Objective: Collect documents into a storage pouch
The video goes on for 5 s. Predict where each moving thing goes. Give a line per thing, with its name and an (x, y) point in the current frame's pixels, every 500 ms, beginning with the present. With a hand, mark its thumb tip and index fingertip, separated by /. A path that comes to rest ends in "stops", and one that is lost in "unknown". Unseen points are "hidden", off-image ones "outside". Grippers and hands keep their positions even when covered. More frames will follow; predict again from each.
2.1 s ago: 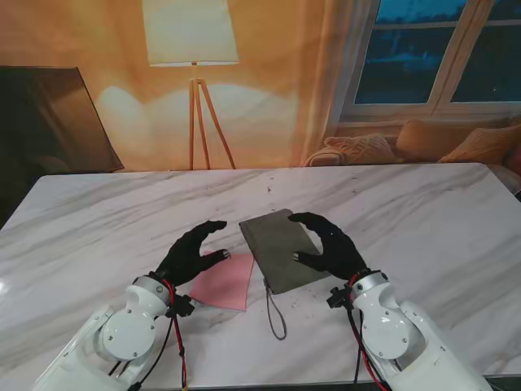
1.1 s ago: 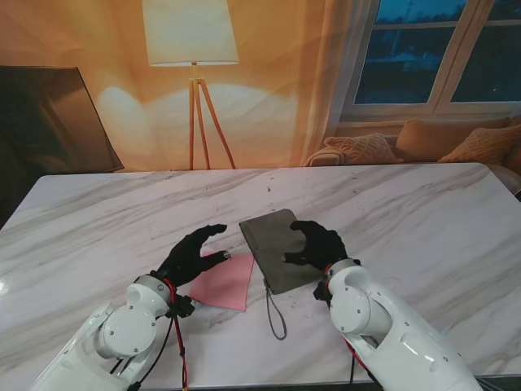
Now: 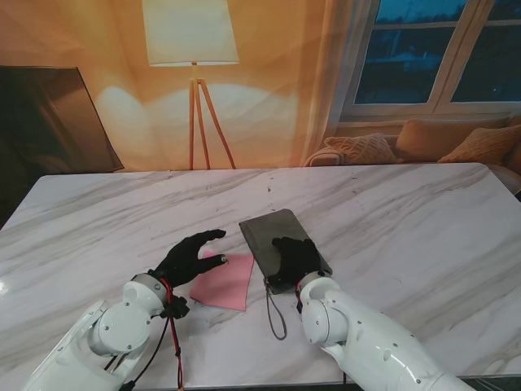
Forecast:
grey zippered pouch: (284, 250) (284, 250) (284, 250) (284, 250) (284, 250) (284, 250) (285, 249) (283, 249) (281, 248) (277, 251) (274, 254)
left black-gloved robot hand: (225, 259)/(225, 233) (225, 259)/(225, 233) (225, 258)/(225, 234) (226, 258)/(226, 235) (225, 257)/(226, 235) (224, 257)/(224, 235) (224, 256)/(224, 234) (225, 256)/(225, 234) (223, 255)/(224, 233) (223, 251)/(230, 224) (228, 249)/(243, 222)
right black-gloved robot hand: (267, 280)/(274, 241) (265, 284)/(269, 246) (269, 280)/(270, 234) (272, 278)/(271, 243) (272, 274)/(269, 244) (274, 271)/(270, 250) (278, 270)/(276, 250) (281, 267)/(279, 247) (284, 262)/(282, 246) (280, 261)/(277, 248) (277, 263)/(275, 251)

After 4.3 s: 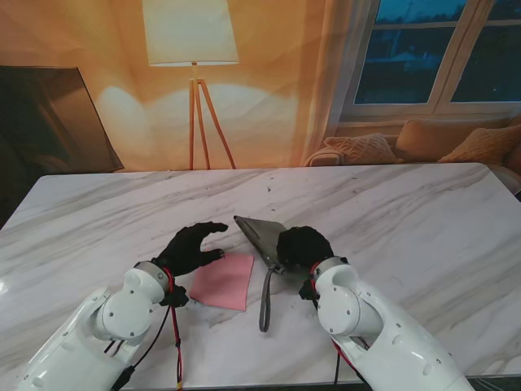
grey zippered pouch: (279, 249) (274, 253) (276, 257) (276, 259) (277, 260) (277, 259) (272, 252) (268, 247) (268, 249) stops
left black-gloved robot hand: (223, 253)/(226, 227) (224, 248)/(238, 219) (234, 251)/(252, 227) (241, 251)/(257, 240) (247, 251)/(258, 245) (250, 246)/(257, 241) (247, 239)/(253, 234) (244, 235)/(250, 229) (249, 231)/(256, 224) (254, 228)/(262, 218) (257, 222)/(266, 210)
right black-gloved robot hand: (282, 261)/(279, 247) (277, 262)/(274, 250) (278, 264)/(277, 252) (278, 264)/(277, 252) (280, 264)/(278, 253) (290, 255)/(285, 245) (309, 239)/(300, 222) (319, 249)/(313, 228) (314, 251)/(308, 232) (310, 253)/(303, 235) (307, 253)/(300, 237)

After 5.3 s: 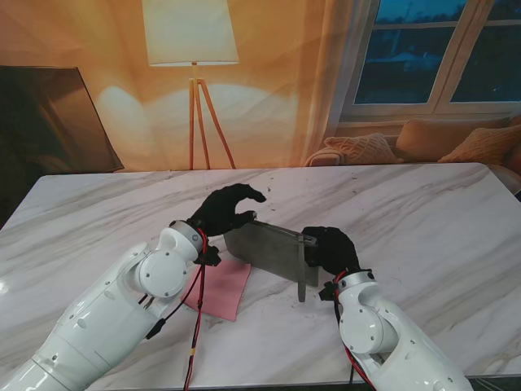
left black-gloved robot hand: (255, 215)/(265, 200) (260, 222)/(268, 209) (282, 244)/(281, 235) (300, 260)/(292, 252) (308, 270)/(300, 261) (307, 272)/(301, 262) (305, 274)/(301, 263) (305, 273)/(300, 262) (308, 273)/(304, 263) (305, 272)/(301, 262) (302, 272)/(298, 260)

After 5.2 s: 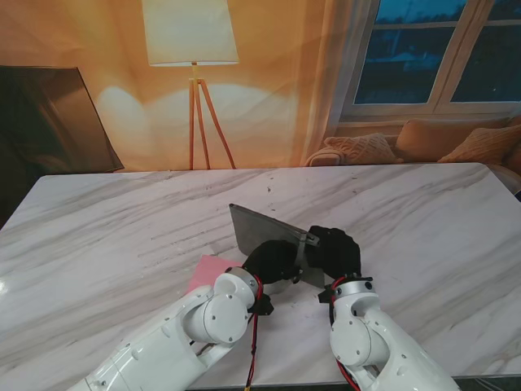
left black-gloved robot hand: (300, 271)/(297, 260) (297, 266)/(297, 255) (291, 260)/(294, 250) (270, 245)/(273, 235) (251, 233)/(254, 225) (236, 224)/(239, 218) (217, 219)/(220, 213) (201, 218)/(203, 212) (200, 214)/(202, 208) (204, 217)/(206, 204) (214, 223)/(216, 200)
right black-gloved robot hand: (308, 252)/(309, 232) (310, 251)/(312, 231) (311, 251)/(313, 231) (309, 252)/(311, 233) (305, 251)/(306, 235) (307, 249)/(311, 233) (310, 248)/(314, 232) (310, 248)/(315, 232) (309, 242)/(315, 228) (303, 241)/(312, 226) (298, 246)/(307, 230)

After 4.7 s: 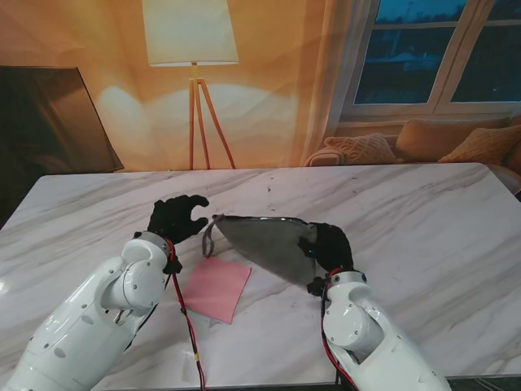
left black-gloved robot hand: (206, 221)/(208, 203) (220, 225)/(221, 197) (231, 228)/(236, 205) (230, 225)/(237, 216) (232, 221)/(237, 214) (233, 220)/(239, 214) stops
right black-gloved robot hand: (300, 242)/(309, 226) (296, 248)/(305, 232) (296, 249)/(305, 232) (297, 251)/(303, 233) (302, 252)/(300, 231) (307, 245)/(299, 225) (307, 243)/(296, 227) (305, 247)/(297, 236) (305, 248)/(296, 239) (303, 251)/(296, 236) (302, 252)/(298, 235)

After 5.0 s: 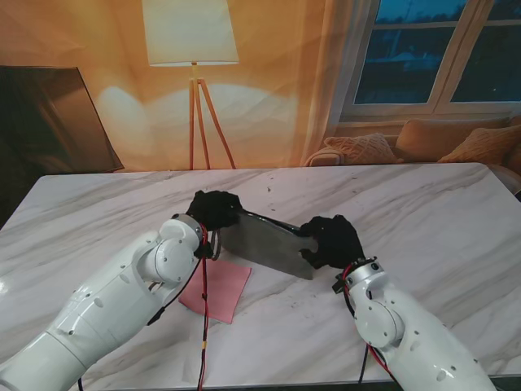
left black-gloved robot hand: (236, 218)/(242, 211) (231, 221)/(236, 211) (226, 224)/(230, 210) (202, 233)/(204, 216) (177, 263)/(183, 244) (171, 292)/(186, 270) (175, 302)/(192, 279) (179, 304)/(193, 283) (183, 307)/(192, 290) stops

